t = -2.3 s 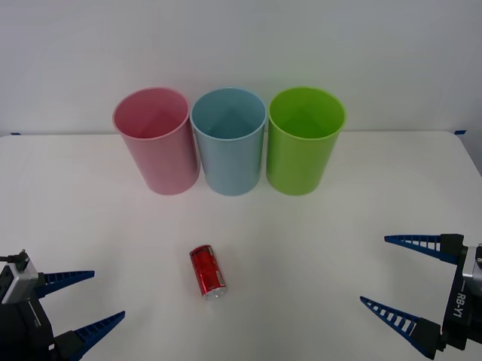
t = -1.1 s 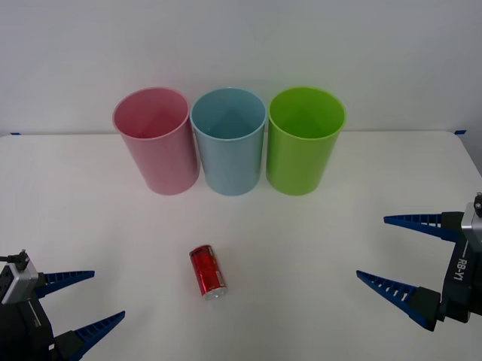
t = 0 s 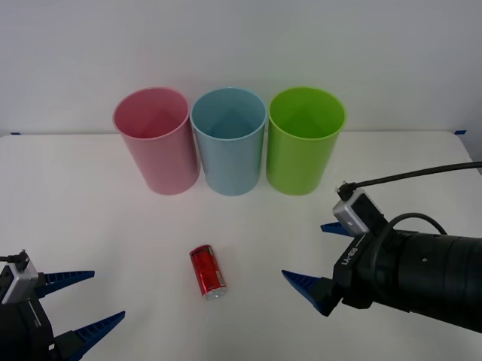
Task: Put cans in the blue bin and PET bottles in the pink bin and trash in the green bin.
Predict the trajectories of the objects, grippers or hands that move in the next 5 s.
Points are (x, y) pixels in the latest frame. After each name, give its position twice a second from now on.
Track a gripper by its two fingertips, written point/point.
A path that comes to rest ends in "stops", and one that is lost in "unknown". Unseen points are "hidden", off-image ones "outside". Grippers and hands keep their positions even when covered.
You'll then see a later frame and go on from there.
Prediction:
red soda can: (208, 272) (208, 272) (208, 272) (208, 272) (208, 272) (208, 272) (208, 272) (208, 272) (207, 272) (207, 264) (210, 241)
robot's right gripper: (287, 272)/(322, 230) (256, 276)/(288, 235) (231, 284)/(262, 244) (206, 287)/(238, 250) (196, 292)/(227, 255) (185, 288)/(217, 254) (185, 292)/(217, 258) (185, 292)/(216, 258) (190, 282)/(207, 263) (197, 271)/(200, 268) (200, 240)/(203, 237)

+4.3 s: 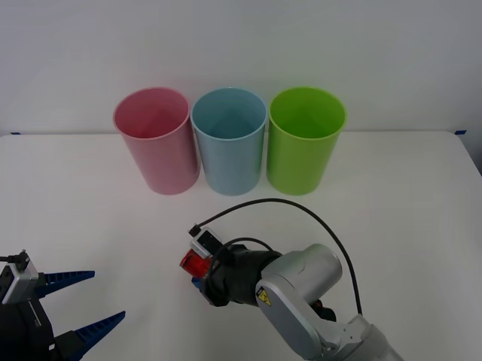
red soda can: (206, 272) (209, 248) (236, 225) (288, 189) (297, 123) (273, 79) (241, 46) (224, 51) (220, 75) (223, 85) (225, 89)
robot's right gripper: (197, 272)/(201, 268) (195, 253)/(198, 249) (223, 224)/(226, 220) (277, 191)/(280, 186) (281, 120)/(285, 116) (251, 48)/(255, 46) (220, 27)/(224, 25) (213, 55)/(217, 53) (211, 77)/(214, 75) (214, 88)/(218, 85) (205, 97)/(230, 79)

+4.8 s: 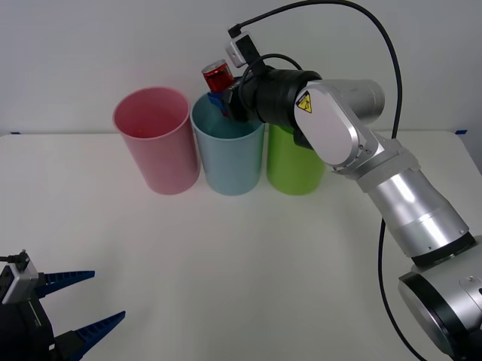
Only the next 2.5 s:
robot's right gripper: (211, 93)/(224, 84) (198, 99)/(234, 74) (202, 63)/(241, 38) (254, 129)/(283, 88) (302, 216)/(324, 165) (319, 264)/(339, 210)

